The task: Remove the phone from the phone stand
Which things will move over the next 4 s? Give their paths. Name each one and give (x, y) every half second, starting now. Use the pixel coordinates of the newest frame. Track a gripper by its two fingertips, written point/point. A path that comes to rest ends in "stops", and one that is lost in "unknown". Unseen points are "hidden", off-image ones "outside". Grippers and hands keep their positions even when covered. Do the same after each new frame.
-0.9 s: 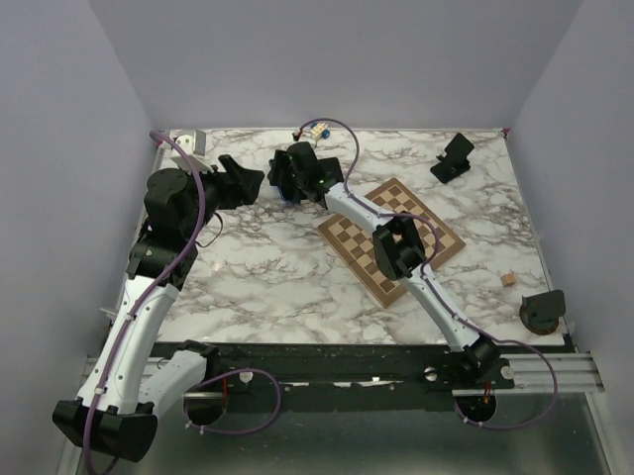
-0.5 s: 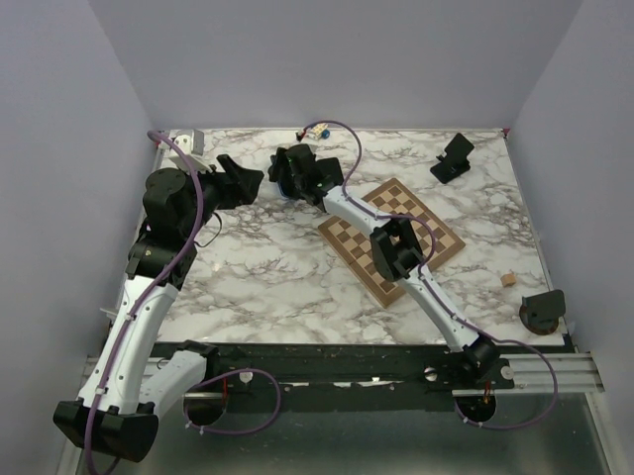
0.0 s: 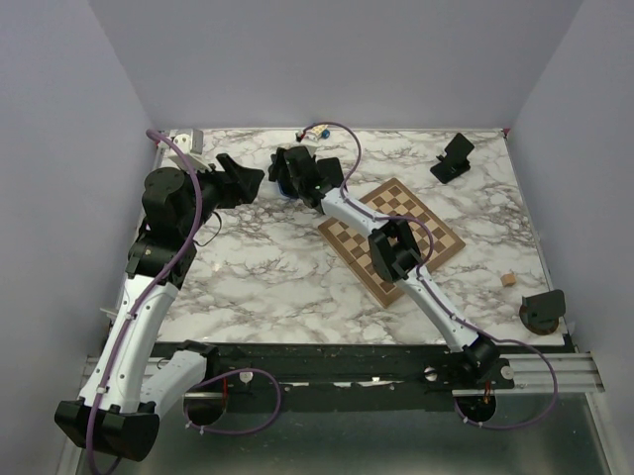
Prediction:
robot's left gripper: (237, 173)/(261, 171) (238, 173)/(262, 171) (238, 173)/(262, 171) (235, 172)/(260, 170) (236, 174)/(261, 171) (233, 177)/(260, 178) (190, 194)/(228, 204) (152, 221)/(192, 233) (153, 222)/(192, 231)
robot's right gripper: (270, 171)/(290, 174) (267, 170)/(293, 173) (266, 168)/(293, 170) (306, 142)/(338, 148) (403, 184)/(437, 195) (465, 206)/(492, 216) (516, 227)/(537, 229) (552, 230)/(573, 230) (558, 229)/(577, 232)

